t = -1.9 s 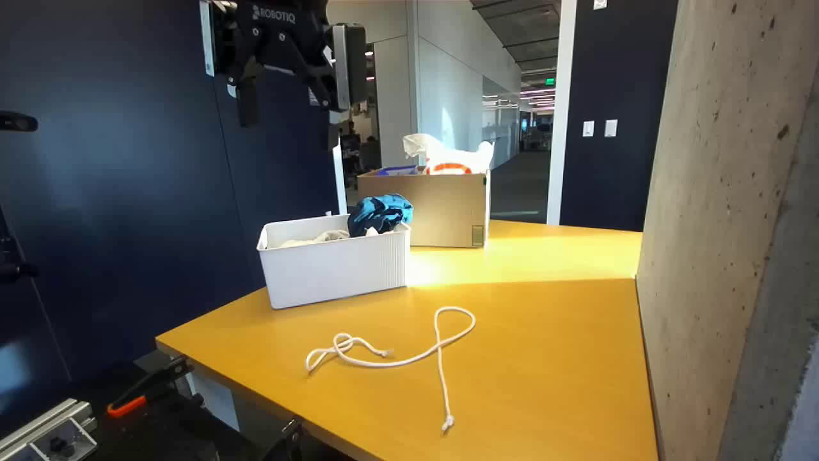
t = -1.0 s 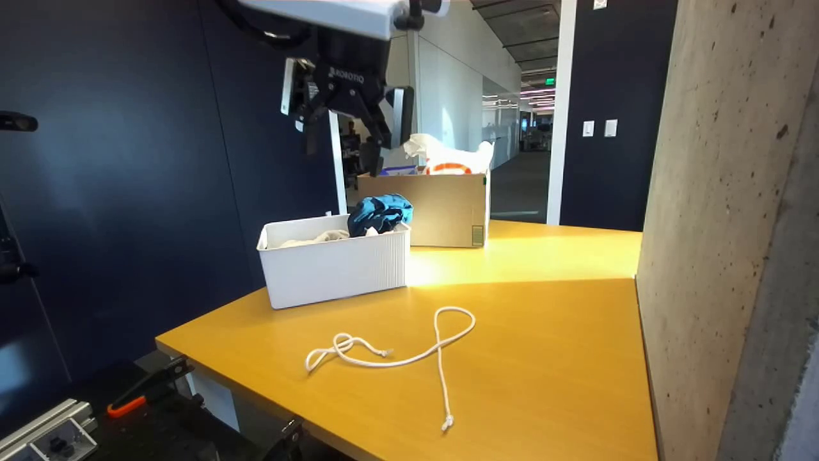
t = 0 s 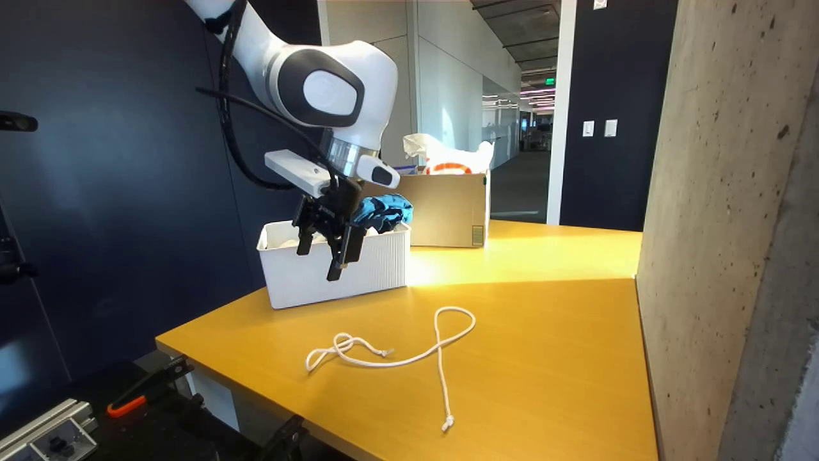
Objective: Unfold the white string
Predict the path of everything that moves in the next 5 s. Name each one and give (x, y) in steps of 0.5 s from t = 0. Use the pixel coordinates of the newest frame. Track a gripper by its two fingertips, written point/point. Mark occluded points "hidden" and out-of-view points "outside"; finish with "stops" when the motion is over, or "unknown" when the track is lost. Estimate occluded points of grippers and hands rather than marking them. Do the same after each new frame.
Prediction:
gripper: (332, 278)/(304, 255) (331, 289)/(305, 266) (308, 309)/(282, 286) (298, 331)/(274, 308) (317, 316)/(291, 299) (323, 344)/(297, 326) (326, 352)/(301, 333) (327, 359)/(301, 339) (327, 352)/(303, 333) (329, 348)/(315, 338) (321, 339)/(319, 337)

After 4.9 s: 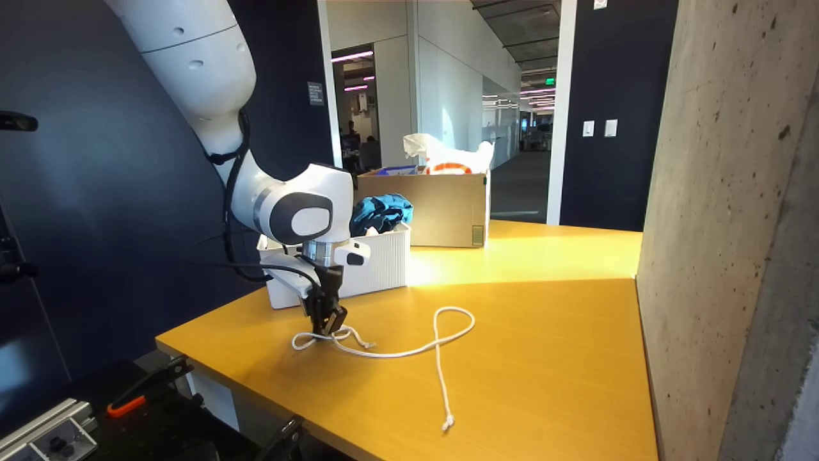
gripper: (321, 339)/(318, 337) (323, 339)/(321, 337) (325, 333)/(323, 331) (320, 321)/(317, 319) (306, 314)/(303, 312) (296, 317)/(293, 314) (303, 323)/(284, 307) (308, 330)/(278, 302) (298, 327)/(271, 301) (288, 328)/(277, 317) (285, 329)/(285, 329)

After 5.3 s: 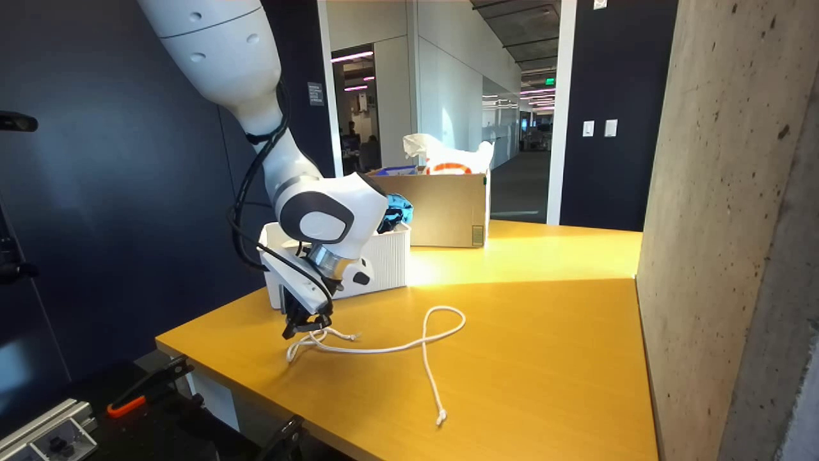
gripper: (287, 337)/(287, 336) (289, 342)/(289, 342) (295, 346)/(295, 346) (303, 345)/(303, 345) (302, 346)/(302, 345) (302, 348)/(302, 348) (311, 352)/(311, 352) (312, 353)/(312, 353) (318, 354)/(318, 354) (322, 355)/(317, 345) (333, 360)/(323, 338)

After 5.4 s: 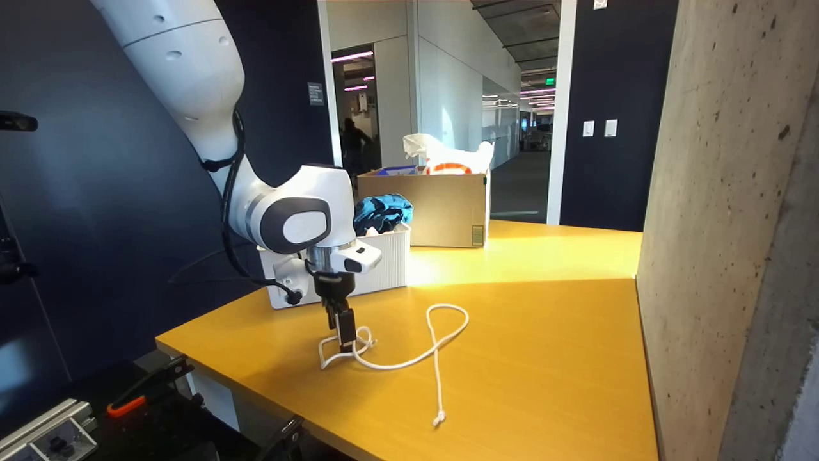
gripper: (346, 352)/(334, 329) (356, 332)/(343, 309) (347, 320)/(333, 296) (345, 323)/(336, 294) (343, 314)/(338, 288) (345, 319)/(344, 309) (348, 324)/(348, 324) (352, 330)/(352, 330) (354, 335)/(354, 334) (365, 341)/(365, 341) (369, 344)/(369, 344)

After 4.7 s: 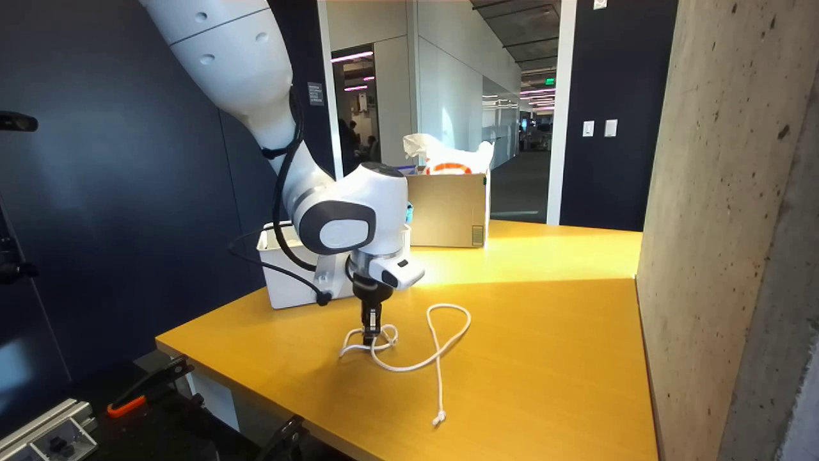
gripper: (368, 343)/(368, 343) (368, 344)/(368, 343) (368, 332)/(368, 332) (371, 336)/(371, 335) (378, 339)/(378, 339) (390, 335)/(390, 335) (389, 338)/(388, 337) (382, 335)/(382, 334) (379, 332)/(379, 332) (370, 329)/(370, 329) (366, 333)/(366, 332)

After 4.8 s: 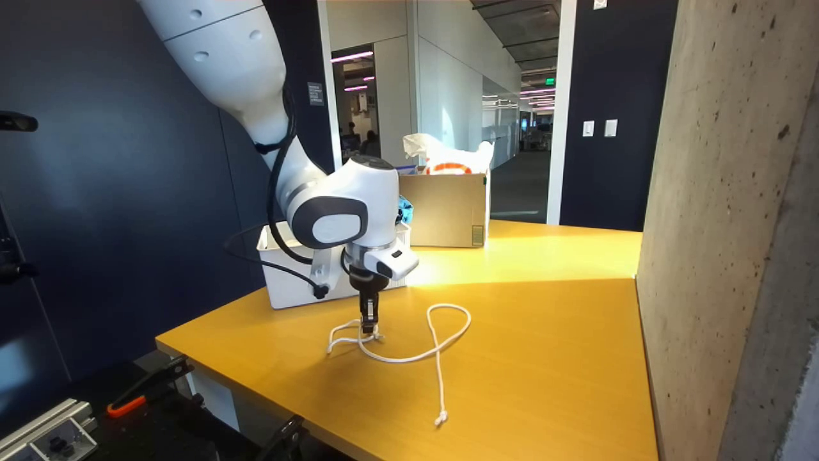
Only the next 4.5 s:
gripper: (367, 331)/(367, 331) (367, 335)/(367, 334) (370, 336)/(370, 335) (374, 342)/(372, 325) (377, 351)/(374, 319) (374, 342)/(370, 310) (363, 334)/(362, 301) (328, 331)/(337, 296) (320, 338)/(338, 303) (342, 340)/(365, 310)

